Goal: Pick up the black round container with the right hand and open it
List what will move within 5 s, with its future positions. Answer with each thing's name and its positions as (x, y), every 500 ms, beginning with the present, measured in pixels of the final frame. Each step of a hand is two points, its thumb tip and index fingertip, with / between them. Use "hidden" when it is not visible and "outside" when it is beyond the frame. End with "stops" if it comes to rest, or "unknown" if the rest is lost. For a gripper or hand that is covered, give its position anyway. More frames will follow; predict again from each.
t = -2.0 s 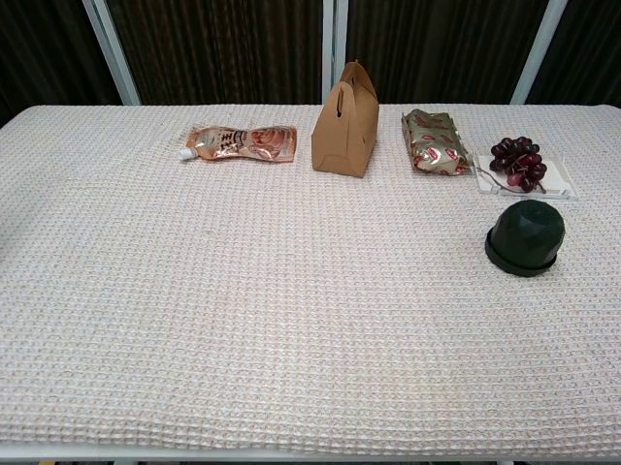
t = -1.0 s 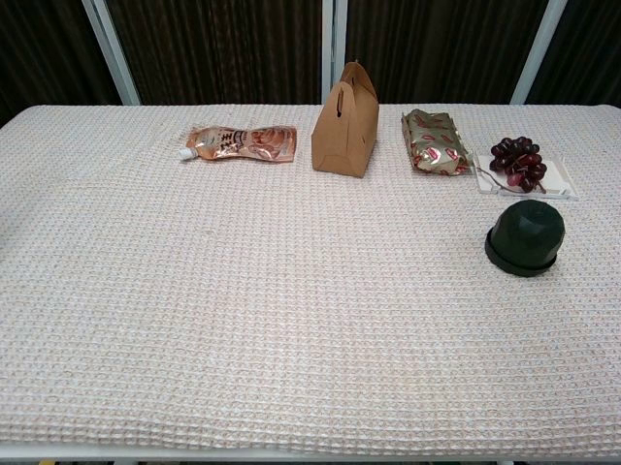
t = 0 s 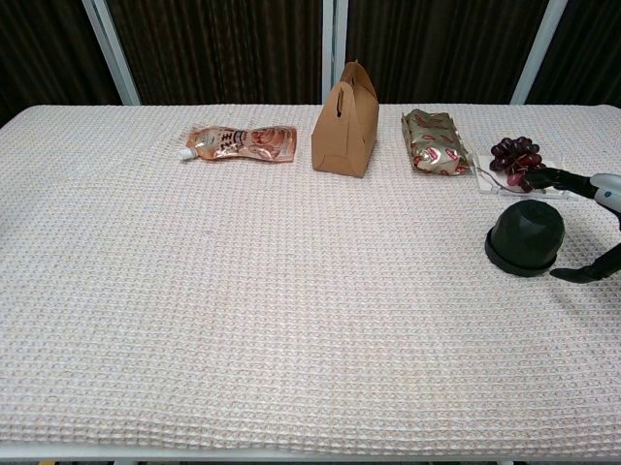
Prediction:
black dome-shaped cup lid: (527, 234) (527, 234) (527, 234) (525, 234) (526, 232) (529, 201) (534, 134) (563, 99) (557, 26) (540, 123) (464, 176)
black round dice tray: (521, 250) (521, 250) (521, 250) (519, 250) (520, 247) (522, 217) (523, 154) (548, 118) (545, 43) (532, 139) (460, 195)
right robot hand: (550, 273)/(524, 176) (532, 277)/(506, 187) (527, 276)/(502, 189) (524, 275)/(500, 189) (526, 271)/(503, 184) (530, 243)/(508, 157) (532, 181)/(514, 100) (556, 147)/(537, 66) (548, 83)/(529, 0) (540, 168)/(510, 97) (474, 219)/(430, 152)

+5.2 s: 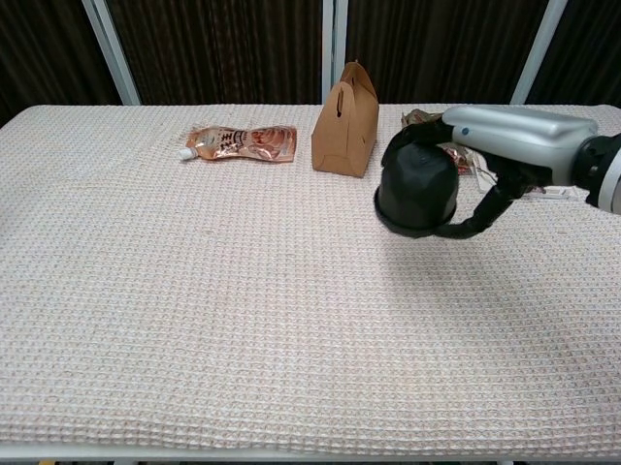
black dome-shaped cup lid: (418, 186) (444, 163) (539, 121) (457, 157) (435, 184) (517, 201) (512, 223) (511, 241) (511, 244) (511, 241) (544, 213)
black round dice tray: (415, 206) (441, 182) (530, 142) (451, 175) (430, 202) (510, 217) (506, 238) (504, 256) stops
right robot hand: (433, 231)/(382, 163) (453, 206)/(417, 138) (540, 166)/(512, 93) (463, 200)/(432, 126) (441, 228)/(408, 157) (522, 242)/(487, 175) (518, 262)/(484, 198) (518, 281)/(479, 198) (524, 276)/(482, 182) (519, 268)/(482, 179) (551, 239)/(521, 150)

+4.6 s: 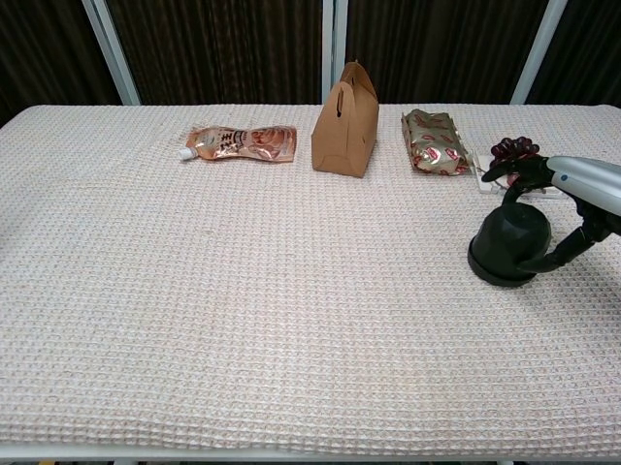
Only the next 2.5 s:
black dome-shaped cup lid: (511, 240) (552, 206) (590, 192) (600, 233) (591, 238) (591, 238)
right robot hand: (517, 266)/(482, 179) (560, 233)/(530, 143) (599, 217)/(573, 126) (616, 250)/(587, 166) outside outside

